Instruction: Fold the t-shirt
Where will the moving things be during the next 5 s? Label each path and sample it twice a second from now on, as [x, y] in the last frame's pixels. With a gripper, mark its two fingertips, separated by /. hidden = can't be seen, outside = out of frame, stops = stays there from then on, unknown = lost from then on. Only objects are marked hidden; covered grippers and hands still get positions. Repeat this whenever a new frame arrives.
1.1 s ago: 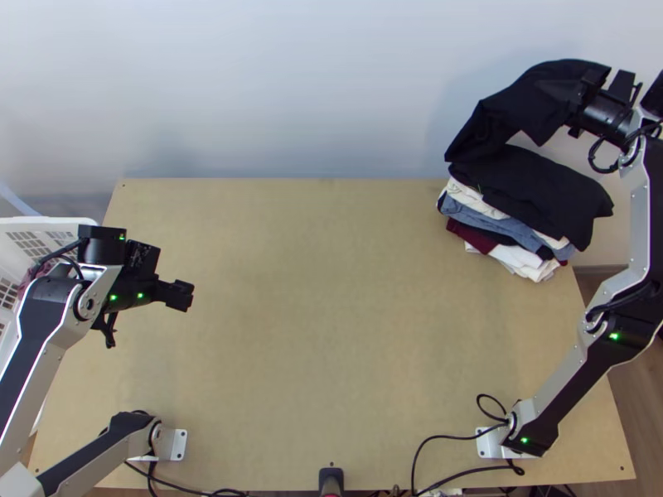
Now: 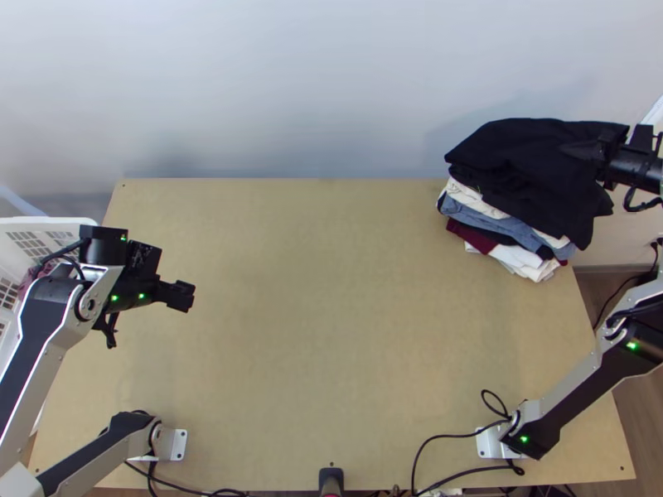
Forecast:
black t-shirt: [536, 150] [535, 160] [535, 167] stops
robot's left gripper: [179, 281]/[179, 281] [181, 282]/[181, 282] [183, 282]/[183, 282] [182, 282]/[182, 282] [177, 279]/[177, 279] [176, 279]/[176, 279] [166, 275]/[166, 275] [117, 215]/[117, 215] outside [50, 285]/[50, 285] [110, 291]/[110, 291]
robot's right gripper: [558, 148]/[558, 148] [576, 169]/[576, 169] [612, 189]/[612, 189] [621, 116]/[621, 116] [567, 163]/[567, 163] [579, 140]/[579, 140] [535, 137]/[535, 137] [597, 78]/[597, 78] outside [555, 264]/[555, 264] [505, 296]/[505, 296]

